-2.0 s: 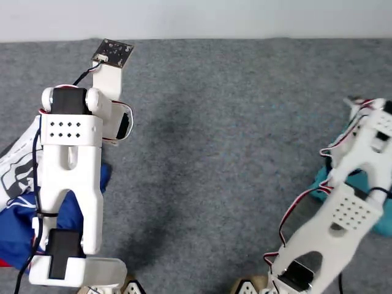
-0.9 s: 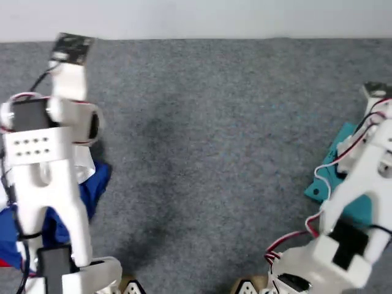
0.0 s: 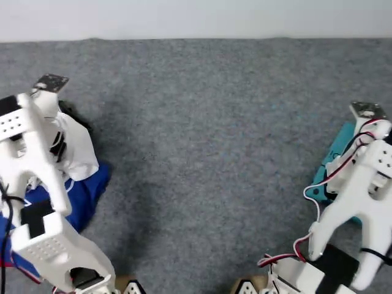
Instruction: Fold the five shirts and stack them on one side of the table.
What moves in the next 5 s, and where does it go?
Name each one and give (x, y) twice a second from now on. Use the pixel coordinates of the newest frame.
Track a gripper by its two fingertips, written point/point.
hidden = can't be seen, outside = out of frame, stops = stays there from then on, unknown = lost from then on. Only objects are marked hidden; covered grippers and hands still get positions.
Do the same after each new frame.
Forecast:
white printed T-shirt: (44, 157) (64, 132) (205, 115) (205, 140) (205, 165) (202, 165) (200, 165) (199, 165) (200, 165) (204, 163) (205, 162)
left gripper: (58, 150)/(66, 153) (69, 105)/(76, 107) (187, 98)/(194, 102) (183, 118)/(196, 127) (179, 138)/(199, 153) (141, 147)/(161, 158) (103, 156)/(124, 163) (95, 158)/(116, 164) (95, 158)/(116, 164) (124, 165)/(143, 175) (181, 183)/(194, 197)
right gripper: (328, 190)/(347, 199) (328, 190)/(347, 199) (325, 193)/(344, 202) (308, 185)/(328, 189) (291, 176)/(312, 176) (264, 189)/(284, 185) (237, 203)/(256, 194) (240, 215)/(255, 205) (250, 217)/(258, 211) (285, 178)/(291, 175) (296, 167)/(302, 164)

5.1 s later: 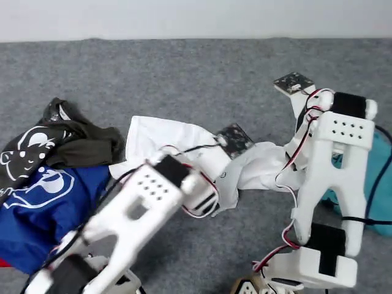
white printed T-shirt: (205, 162) (205, 162) (202, 160) (203, 164) (205, 167) (205, 168) (204, 165) (200, 152) (193, 129) (210, 113) (224, 108)
left gripper: (193, 187)/(205, 202) (217, 199)/(224, 213) (197, 183)/(202, 188) (192, 186)/(198, 199) (210, 201)/(214, 223) (218, 213)/(221, 233) (220, 209)/(223, 220) (193, 166)/(198, 172) (126, 98)/(132, 102) (85, 57)/(96, 63) (50, 27)/(64, 35)
right gripper: (296, 167)/(303, 164) (296, 167)/(303, 164) (296, 167)/(303, 164) (299, 166)/(305, 163) (302, 167)/(309, 164) (304, 168)/(311, 165) (304, 168)/(311, 165) (309, 156)/(316, 152) (322, 126)/(328, 121) (354, 85)/(362, 81) (380, 66)/(390, 63)

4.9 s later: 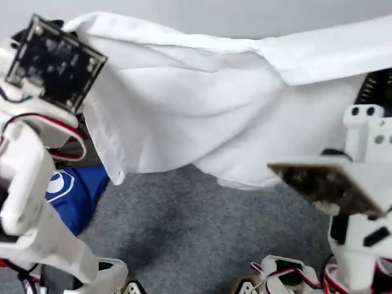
white printed T-shirt: (224, 101) (225, 136) (223, 156) (217, 152) (215, 142) (214, 143) (214, 152) (214, 159) (214, 167) (216, 170) (217, 171)
left gripper: (52, 24)/(66, 32) (72, 47)/(83, 56) (122, 74)/(129, 79) (139, 76)/(146, 80) (140, 69)/(147, 73) (136, 78)/(142, 83) (132, 101)/(138, 107) (132, 127)/(137, 133) (132, 153)/(136, 159) (130, 166)/(133, 173) (127, 162)/(131, 172)
right gripper: (380, 52)/(390, 49) (377, 85)/(386, 82) (337, 69)/(346, 64) (281, 63)/(289, 58) (268, 54)/(275, 49) (267, 80)/(274, 75) (273, 117)/(280, 112) (280, 148)/(286, 142) (287, 178)/(293, 172) (292, 197)/(298, 191) (296, 200)/(305, 192)

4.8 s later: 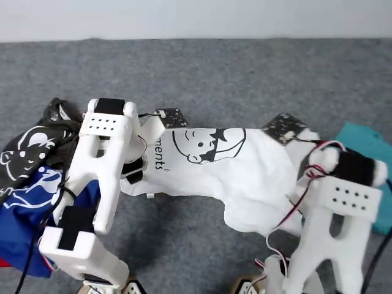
left gripper: (127, 171)/(131, 179) (126, 147)/(130, 161) (124, 136)/(131, 150) (122, 128)/(133, 142) (124, 126)/(137, 138) (130, 128)/(143, 138) (140, 120)/(153, 129) (156, 116)/(170, 126) (217, 150)/(226, 164) (246, 195)/(249, 213) (250, 213)/(252, 226)
right gripper: (297, 205)/(303, 199) (294, 193)/(308, 183) (287, 181)/(303, 170) (284, 172)/(300, 162) (277, 160)/(293, 152) (269, 144)/(286, 140) (275, 130)/(291, 127) (292, 121)/(308, 120) outside outside outside

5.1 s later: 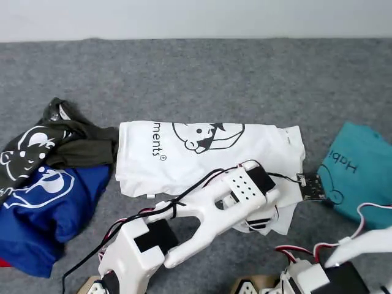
white printed T-shirt: (215, 168) (214, 167) (214, 165) (214, 165) (214, 165) (213, 163) (211, 160) stops
left gripper: (250, 214)/(252, 227) (247, 202)/(250, 212) (244, 189)/(247, 197) (244, 183)/(246, 190) (244, 182)/(247, 189) (242, 174)/(245, 181) (236, 158)/(239, 165) (235, 153)/(240, 163) (234, 148)/(241, 160) (236, 148)/(244, 162) (248, 169)/(253, 183)

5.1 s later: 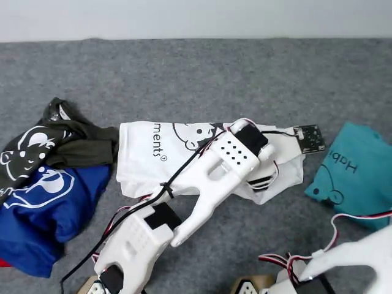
left gripper: (251, 175)/(255, 189) (243, 146)/(250, 158) (196, 136)/(207, 146) (116, 144)/(132, 151) (86, 153)/(104, 159) (85, 156)/(103, 162) stops
right gripper: outside outside (340, 208)/(356, 215) (276, 188)/(293, 184) (244, 182)/(262, 173) (241, 183)/(259, 175) (246, 183)/(262, 176) (251, 183)/(264, 177) (249, 186)/(263, 180) (247, 201)/(259, 193) (252, 204)/(261, 198)

